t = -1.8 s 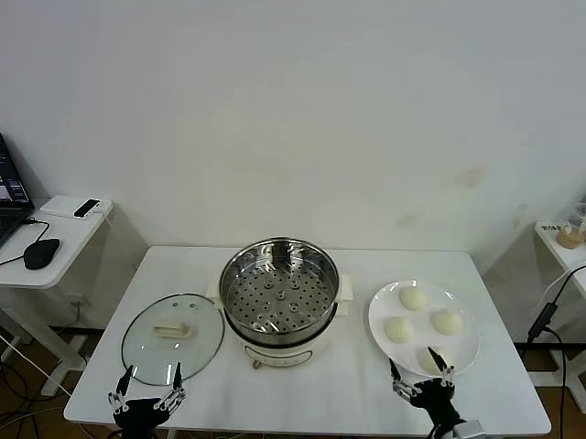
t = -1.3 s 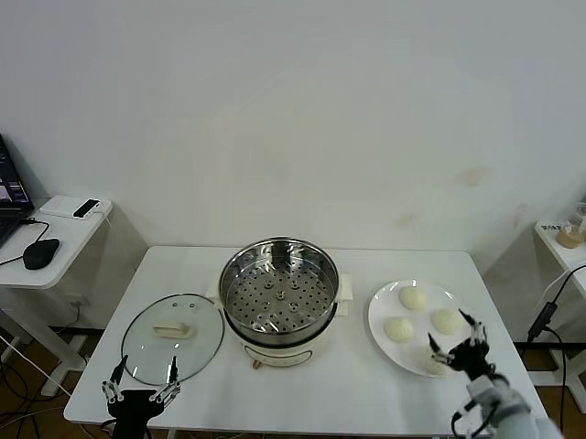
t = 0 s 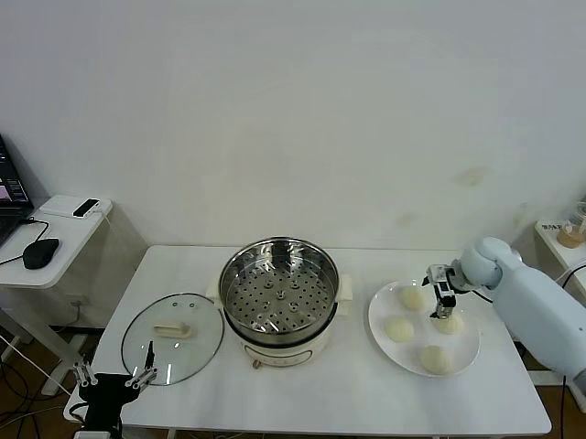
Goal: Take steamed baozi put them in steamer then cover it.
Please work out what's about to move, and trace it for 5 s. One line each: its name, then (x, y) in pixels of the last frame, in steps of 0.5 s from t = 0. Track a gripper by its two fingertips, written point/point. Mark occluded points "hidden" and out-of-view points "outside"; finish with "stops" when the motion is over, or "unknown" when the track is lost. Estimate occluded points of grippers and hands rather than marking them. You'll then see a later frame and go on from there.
white baozi: (413, 298) (413, 298) (413, 298) (411, 296) (411, 272) (355, 261) (299, 250) (283, 255) (278, 264) stops
robot's left gripper: (102, 337)/(152, 342) (99, 336)/(149, 340) (99, 335)/(149, 339) (99, 334)/(150, 339) (106, 336)/(155, 342) (105, 338)/(154, 343) (100, 334)/(150, 340) (99, 334)/(149, 339) (98, 331)/(149, 336) (100, 324)/(150, 331) (103, 314)/(153, 321)
robot's right gripper: (423, 285)/(428, 314) (419, 285)/(423, 313) (415, 287)/(418, 310) (417, 287)/(420, 308) (401, 244)/(406, 266) (331, 210)/(340, 233) (281, 239)/(298, 257) (269, 255)/(290, 268) (267, 252)/(294, 267) (290, 225)/(313, 252) (377, 242)/(391, 276)

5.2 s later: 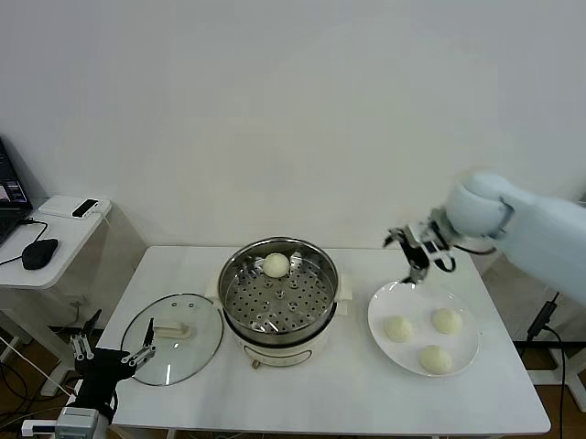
white baozi: (398, 329) (398, 329) (398, 329) (397, 329) (402, 325) (395, 287) (348, 266) (278, 270) (253, 286) (249, 291) (247, 292)
robot's left gripper: (103, 311)/(153, 319) (100, 311)/(150, 318) (99, 312)/(149, 319) (99, 312)/(149, 319) (99, 311)/(149, 318) (102, 309)/(152, 317) (101, 306)/(151, 314) (97, 301)/(148, 308) stops
robot's right gripper: (398, 264)/(410, 298) (411, 301)/(420, 334) (401, 313)/(408, 345) (396, 314)/(402, 343) (401, 316)/(406, 338) (395, 265)/(400, 289) (326, 234)/(330, 260) (265, 260)/(268, 285) (251, 278)/(254, 302) (250, 271)/(253, 302) (285, 246)/(293, 279)

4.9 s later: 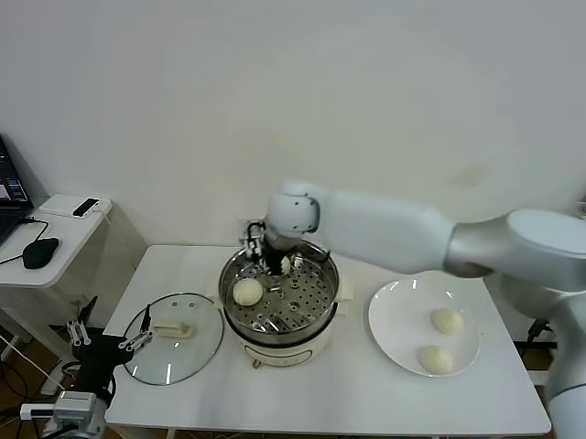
white baozi: (436, 359) (436, 359) (436, 359) (436, 359) (436, 359) (435, 358) (434, 357) (434, 340) (400, 273) (327, 253) (293, 289)
robot's left gripper: (99, 298)/(150, 306) (106, 298)/(155, 306) (111, 300)/(159, 308) (112, 303)/(160, 311) (111, 304)/(159, 312) (112, 304)/(160, 312) (111, 303)/(159, 311) (111, 300)/(159, 309) (109, 301)/(158, 310) (102, 301)/(151, 309) (94, 302)/(144, 310)
robot's right gripper: (273, 252)/(280, 285) (353, 248)/(366, 283) (418, 300)/(432, 336) (437, 335)/(451, 371) (434, 337)/(445, 371) (430, 342)/(439, 371) (435, 346)/(441, 367) (432, 322)/(437, 343) (391, 253)/(396, 275) (316, 246)/(327, 267) (277, 285)/(294, 302)

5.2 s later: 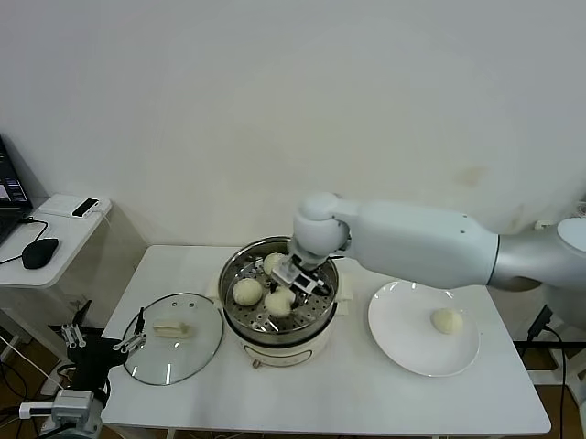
white baozi: (279, 303) (277, 315) stops
white baozi: (447, 321) (447, 321) (447, 321) (447, 321) (447, 321) (447, 321) (447, 321) (447, 321) (447, 321) (450, 315) (424, 279)
robot's left gripper: (93, 302)/(143, 309) (94, 302)/(144, 308) (94, 300)/(144, 307) (93, 297)/(144, 305) (102, 295)/(151, 304) stops
robot's right gripper: (272, 297)/(291, 312) (270, 309)/(290, 321) (269, 298)/(302, 317) (305, 246)/(327, 276) (395, 253)/(406, 286) (447, 288)/(454, 320) (457, 305)/(463, 336) (451, 307)/(456, 337) (448, 310)/(452, 335) (452, 308)/(456, 329) (430, 267)/(433, 288)

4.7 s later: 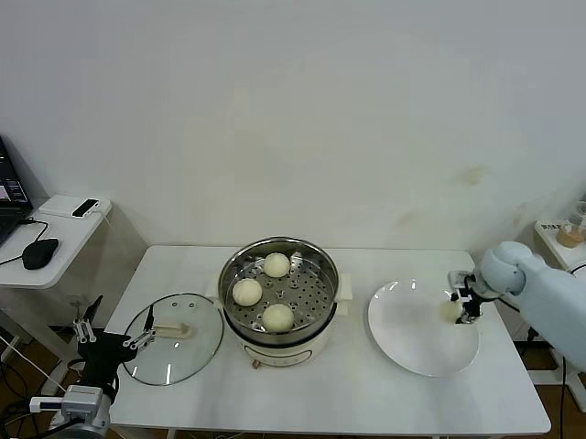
white baozi: (451, 311) (407, 257) (332, 251) (322, 264) (312, 277) (304, 287) stops
robot's left gripper: (104, 298)/(153, 306) (105, 297)/(154, 306) (107, 299)/(155, 307) (103, 297)/(151, 305) (103, 296)/(151, 304) (103, 296)/(152, 304) (104, 297)/(152, 304) (108, 302)/(155, 309) (107, 310)/(148, 324) (140, 322)/(155, 344) (158, 322)/(164, 344)
robot's right gripper: (453, 300)/(456, 320) (399, 244)/(403, 267) (332, 241)/(336, 265) (306, 265)/(308, 288) (308, 277)/(309, 299) (307, 264)/(309, 297) (304, 249)/(300, 284) (319, 225)/(297, 254) (406, 245)/(371, 258) (458, 293)/(420, 297) (463, 318)/(425, 319)

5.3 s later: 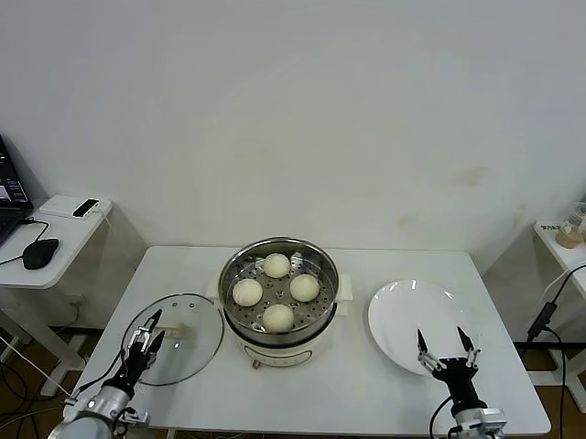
glass lid with cream handle: (173, 339) (174, 337) (172, 336) (169, 336) (166, 336) (149, 330) (131, 313) (156, 292) (206, 275) (252, 272) (275, 276)
robot's left gripper: (161, 313)/(164, 334) (168, 304)/(171, 325) (169, 300)/(171, 320) (169, 303)/(170, 315) (166, 309)/(166, 310) (146, 304)/(147, 306) (114, 284)/(115, 286) (144, 255)/(145, 257) (200, 243)/(201, 246) (250, 238)/(251, 241) (273, 246)/(273, 248)
robot's right gripper: (459, 327)/(422, 328) (457, 333)/(419, 334) (455, 334)/(417, 335) (450, 333)/(413, 335) (449, 333)/(412, 336) (443, 330)/(406, 334) (443, 329)/(405, 333) (440, 335)/(402, 340) (427, 338)/(391, 346) (420, 343)/(384, 352) (416, 344)/(381, 354)

